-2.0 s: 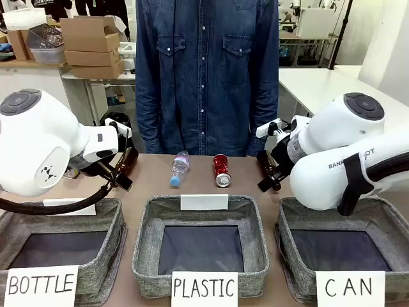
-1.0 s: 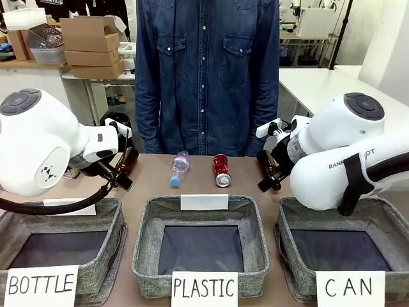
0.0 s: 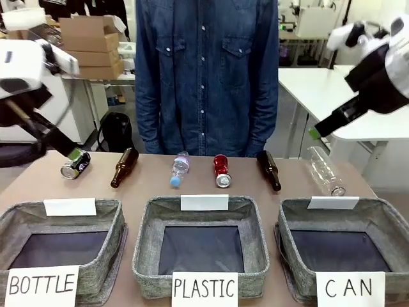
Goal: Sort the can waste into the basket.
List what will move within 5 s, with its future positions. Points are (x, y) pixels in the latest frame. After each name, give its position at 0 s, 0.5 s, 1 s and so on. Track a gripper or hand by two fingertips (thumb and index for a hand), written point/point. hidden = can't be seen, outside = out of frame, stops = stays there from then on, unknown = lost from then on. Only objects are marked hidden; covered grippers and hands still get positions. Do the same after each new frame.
small plastic bottle with blue cap: (180, 168) (180, 168) (180, 168) (180, 168) (180, 168) (180, 168) (180, 168) (194, 110) (200, 51) (197, 159) (193, 237)
hand on the left: outside outside outside outside outside (183, 132)/(183, 141) (190, 168)/(185, 172) (196, 97)/(200, 115) (189, 47)/(213, 55) (198, 142)/(207, 154) (206, 212)/(209, 235)
robot's left gripper: (74, 156)/(47, 134) (69, 155)/(55, 141) (8, 131)/(33, 145) (34, 98)/(57, 129) (19, 97)/(47, 129) stops
robot's right gripper: (341, 115)/(313, 131) (315, 132)/(294, 138) (343, 138)/(354, 112) (333, 135)/(345, 97) (343, 135)/(357, 95) (338, 141)/(346, 104) (294, 151)/(277, 130) (344, 148)/(335, 120) (357, 144)/(350, 114) (312, 141)/(299, 116) (377, 148)/(371, 117)

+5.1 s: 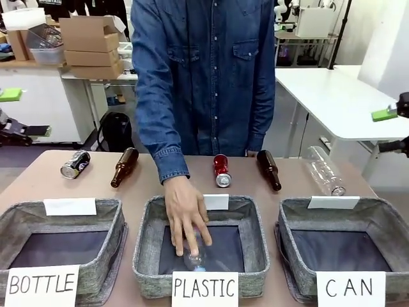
crushed red can: (221, 170) (221, 170) (221, 170) (221, 170) (221, 170) (221, 170) (220, 170) (221, 169) (221, 169) (219, 168) (229, 165)
large clear plastic bottle: (325, 171) (325, 171) (325, 171) (325, 171) (325, 171) (325, 171) (325, 171) (323, 168) (311, 138) (260, 29) (210, 22)
hand on the left: (207, 221)/(210, 244) (192, 141)/(192, 149) (167, 153)/(161, 157) outside outside outside outside outside outside outside outside
hand on the right: (248, 155)/(252, 160) outside outside outside outside outside (300, 136)/(303, 142) (305, 148)/(317, 158) (302, 130)/(314, 146) (262, 21)/(243, 44) (220, 23)/(197, 32)
robot's right gripper: (376, 148)/(370, 117) (326, 154)/(315, 128) (321, 149)/(308, 124) (250, 166)/(226, 154) (245, 171)/(221, 160) (238, 172)/(213, 164) (225, 172)/(201, 167) (226, 174)/(202, 170) (221, 176)/(216, 175) (223, 177)/(215, 176) (225, 173)/(219, 172)

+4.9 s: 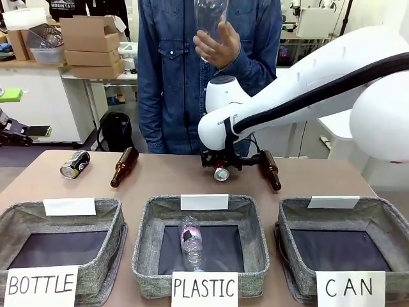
small plastic bottle with blue cap: (192, 244) (192, 244) (192, 244) (192, 244) (181, 246) (169, 247) (165, 248) stops
crushed red can: (220, 165) (261, 166) (343, 207) (350, 207) (381, 204) (399, 199) (394, 208) (372, 226) (351, 243) (343, 250) (343, 250)
large clear plastic bottle: (211, 22) (206, 22) (206, 88) (206, 191) (205, 240) (207, 243) stops
hand on the right: (221, 24)/(198, 33) (217, 18)/(195, 30) (216, 84)/(204, 115) (208, 175)/(206, 190) (209, 198)/(211, 208) (218, 151)/(218, 156) (224, 137)/(224, 140) (228, 145)/(230, 148) (232, 152)/(236, 156) (240, 144)/(242, 149) (253, 157)/(263, 160)
robot's right gripper: (223, 175)/(217, 174) (254, 176)/(248, 175) (343, 221)/(336, 221) (345, 224)/(338, 225) outside/(404, 232) outside outside outside (399, 215)/(395, 216) (378, 191)/(392, 157) (380, 197)/(389, 167)

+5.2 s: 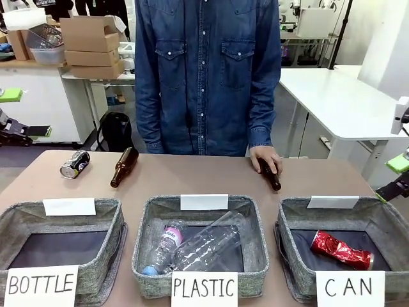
brown glass bottle: (268, 169) (226, 125) (203, 14) (205, 15) (185, 23) (146, 64) (54, 229) (46, 240) (41, 247) stops
hand on the left: outside outside outside (185, 40)/(185, 54) (184, 32)/(175, 41) (165, 57)/(145, 63) (71, 224)/(41, 242) (98, 187)/(67, 200) (115, 165)/(82, 175) outside outside
hand on the right: (259, 172)/(275, 173) (217, 115)/(221, 138) (206, 17)/(189, 21) (209, 18)/(191, 25) (215, 72)/(202, 78) (224, 131)/(219, 134) (242, 155)/(247, 157) (240, 156)/(245, 158) (236, 156)/(241, 159) (231, 155)/(236, 159) (225, 155)/(230, 159)
robot's left gripper: (22, 98)/(50, 130) (22, 98)/(50, 130) (49, 111)/(39, 124) (50, 113)/(28, 119) outside outside outside outside (4, 105)/outside (55, 130)/(30, 127) (78, 158)/(58, 154)

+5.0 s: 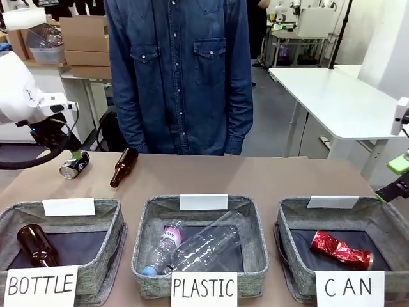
brown glass bottle: (125, 166) (125, 166) (125, 166) (142, 152) (184, 116) (192, 102) (152, 132) (110, 182) (82, 233) (73, 243) (70, 243)
black printed can: (75, 164) (75, 164) (75, 164) (74, 164) (73, 162) (34, 131) (12, 124) hidden hidden hidden hidden
hand on the left: outside outside (149, 156)/(137, 160) (151, 147)/(142, 154) (178, 104)/(194, 129) (178, 101)/(205, 110) (156, 127)/(152, 141) (124, 173)/(102, 192) (95, 223)/(76, 241) outside outside
robot's left gripper: (78, 158)/(58, 154) (84, 165)/(65, 161) (83, 168)/(72, 166) (80, 167)/(72, 165) (78, 165)/(71, 163) (37, 129)/(27, 131) (12, 132)/(11, 133) outside outside outside (3, 139)/(4, 142)

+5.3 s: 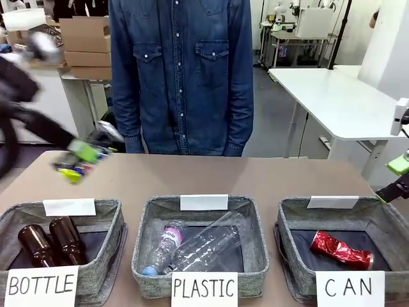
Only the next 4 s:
crushed red can: (343, 250) (343, 250) (343, 250) (343, 250) (343, 249) (346, 245) (353, 243) stops
black printed can: (89, 152) (204, 159) (285, 180) (334, 204) (337, 215) (332, 258) (321, 252) stops
robot's left gripper: (91, 156)/(90, 154) (229, 172)/(225, 163) (301, 194)/(296, 185) (340, 212)/(331, 203) (348, 216)/(327, 194) (345, 214)/(326, 193) (314, 209)/(295, 187) (211, 143)/(191, 137) (112, 124)/(92, 142)
robot's right gripper: (382, 198)/(391, 169) outside outside outside outside outside outside outside (290, 125)/(291, 96)

